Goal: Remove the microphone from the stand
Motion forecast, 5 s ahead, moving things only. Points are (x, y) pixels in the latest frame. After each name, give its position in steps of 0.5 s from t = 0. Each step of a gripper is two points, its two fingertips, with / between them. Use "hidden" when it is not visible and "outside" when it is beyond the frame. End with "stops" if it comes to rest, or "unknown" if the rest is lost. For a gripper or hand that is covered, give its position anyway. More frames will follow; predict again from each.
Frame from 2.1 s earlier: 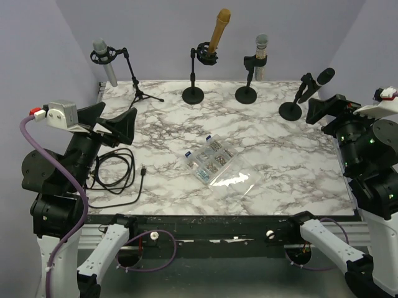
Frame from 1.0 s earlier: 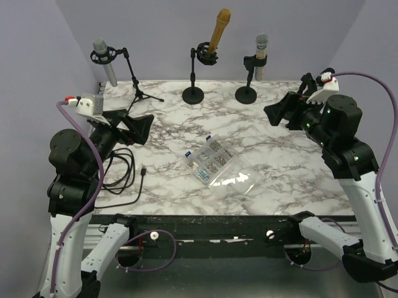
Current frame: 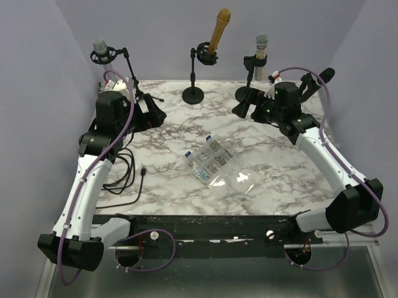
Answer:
gold microphone: (218, 34) (218, 34) (218, 34) (218, 34) (218, 33) (217, 33) (213, 32) (216, 23) (226, 8) (239, 51) (249, 95)
robot's left gripper: (145, 118)/(166, 114) (150, 112)/(170, 109) (151, 111)/(172, 110) (154, 113)/(173, 114) (155, 114)/(174, 115) (155, 114)/(174, 116) (154, 114)/(174, 116) (155, 115)/(174, 116) (155, 115)/(174, 116) (160, 115)/(177, 117) (168, 118)/(185, 120)
robot's right gripper: (234, 110)/(251, 114) (221, 75)/(237, 80) (213, 43)/(229, 49) (209, 36)/(225, 42) (209, 38)/(221, 43) (207, 42)/(215, 44) (205, 41)/(212, 42) (208, 32)/(215, 33) (218, 10)/(227, 11) (235, 62)/(244, 61) (252, 106)/(261, 103)

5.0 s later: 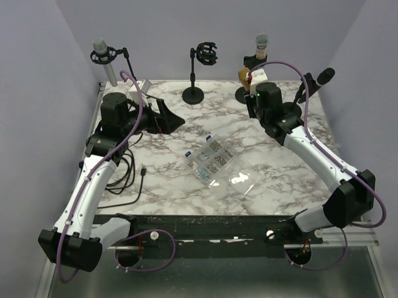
gold microphone: (249, 92) (250, 129) (250, 139) stops
robot's left gripper: (168, 118)/(185, 120) (168, 118)/(185, 121) (168, 119)/(185, 121) (168, 119)/(185, 121) (168, 119)/(185, 121) (169, 111)/(186, 110) (176, 58)/(193, 53) (179, 48)/(195, 41) (183, 50)/(194, 43) (188, 54)/(195, 49) (189, 55)/(194, 51)
robot's right gripper: (252, 104)/(261, 101) (249, 133)/(256, 129) (249, 143)/(255, 140) (247, 145)/(253, 141) (242, 143)/(254, 136) (233, 120)/(251, 116) (221, 102)/(237, 104) (223, 104)/(239, 105) (224, 108)/(240, 110) stops

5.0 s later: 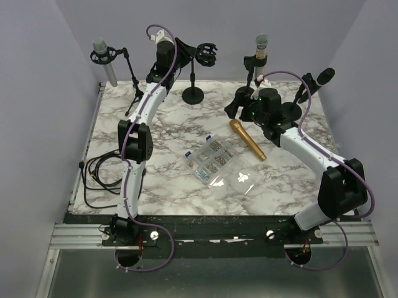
round-base stand with shock mount: (198, 74) (198, 74) (199, 76) (200, 78) (200, 80) (200, 82) (200, 86) stops
robot's left gripper: (189, 55)/(194, 51) (189, 58)/(194, 53) (188, 61)/(196, 55) (166, 63)/(179, 52) (172, 65)/(187, 56) (167, 59)/(185, 52) (161, 82)/(179, 77) (123, 81)/(142, 72) (88, 47)/(111, 38) (83, 45)/(105, 38) (88, 52)/(105, 45)
robot's right gripper: (226, 108)/(242, 110) (225, 111)/(241, 113) (208, 66)/(224, 68) (194, 55)/(212, 54) (196, 55)/(213, 53) (195, 57)/(209, 51) (194, 74)/(207, 67) (191, 73)/(208, 66) (187, 55)/(206, 48) (202, 66)/(220, 60) (208, 84)/(225, 79)

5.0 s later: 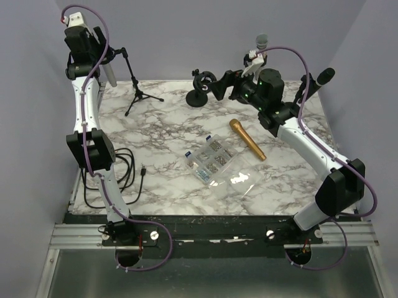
silver microphone: (105, 61) (104, 57) (95, 30) (90, 23) (135, 111) (160, 156) (170, 169) stops
robot's left gripper: (88, 51)/(105, 45) (93, 41)/(104, 39) (78, 12)/(92, 10) (71, 5)/(87, 2) (124, 95)/(135, 91) (154, 143)/(162, 138) (160, 153)/(169, 146) (137, 132)/(148, 117) (118, 85)/(115, 67) (103, 65)/(97, 47) (101, 64)/(95, 45)
robot's right gripper: (208, 85)/(225, 79) (210, 87)/(227, 82) (212, 95)/(229, 91) (213, 98)/(230, 95) (215, 102)/(232, 100) (206, 105)/(219, 106) (193, 105)/(205, 107) (187, 102)/(199, 104) (167, 98)/(178, 100) (155, 101)/(166, 103) (154, 98)/(166, 100)

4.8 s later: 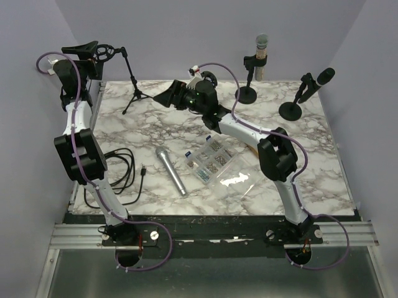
black tripod microphone stand: (126, 78) (126, 78) (126, 79) (127, 81) (132, 91) (140, 106) (144, 112) (144, 112) (143, 112) (143, 111) (143, 108)
robot's left gripper: (100, 61)/(94, 42) (106, 77)/(100, 59) (103, 65)/(96, 47) (103, 57)/(100, 49) (112, 67)/(108, 58) (128, 91)/(121, 76) (124, 107)/(122, 87) (109, 113)/(118, 95) (112, 112)/(122, 94) (111, 104)/(119, 86) (111, 106)/(120, 88)
robot's right gripper: (154, 99)/(166, 100) (154, 99)/(166, 100) (155, 99)/(167, 100) (152, 99)/(165, 100) (150, 103)/(164, 105) (154, 121)/(168, 124) (153, 112)/(162, 120) (149, 112)/(155, 120) (149, 113)/(152, 116) (151, 115)/(152, 116) (152, 112)/(154, 111)

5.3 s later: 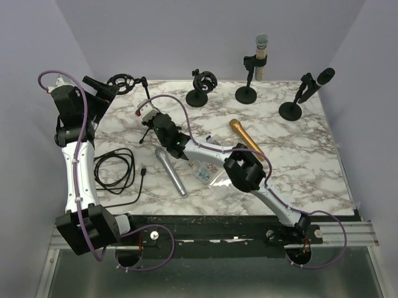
black tripod microphone stand: (144, 107) (145, 109) (147, 118) stops
glittery microphone with grey head: (261, 57) (261, 57) (261, 57) (261, 57) (261, 57) (261, 57) (260, 57) (255, 60) (247, 67) (245, 68) (244, 69)
round-base stand with clip: (249, 81) (249, 81) (249, 81) (249, 81) (249, 81) (249, 81) (249, 81) (245, 84) (236, 91) stops
robot's left gripper: (106, 105)/(117, 88) (100, 105)/(114, 88) (123, 90)/(140, 79) (156, 92)/(171, 86) (172, 96)/(186, 92) (181, 102)/(196, 99) (189, 99)/(203, 97) (203, 74)/(219, 77) (222, 74)/(238, 80) (223, 74)/(239, 80) (231, 75)/(235, 77)
robot's right gripper: (153, 111)/(155, 109) (150, 121)/(161, 107) (180, 101)/(200, 91) (235, 67)/(256, 67) (250, 44)/(271, 45) (248, 52)/(268, 51) (254, 49)/(263, 49) (248, 53)/(257, 52) (238, 61)/(247, 59) (236, 62)/(245, 60) (235, 63)/(243, 61)

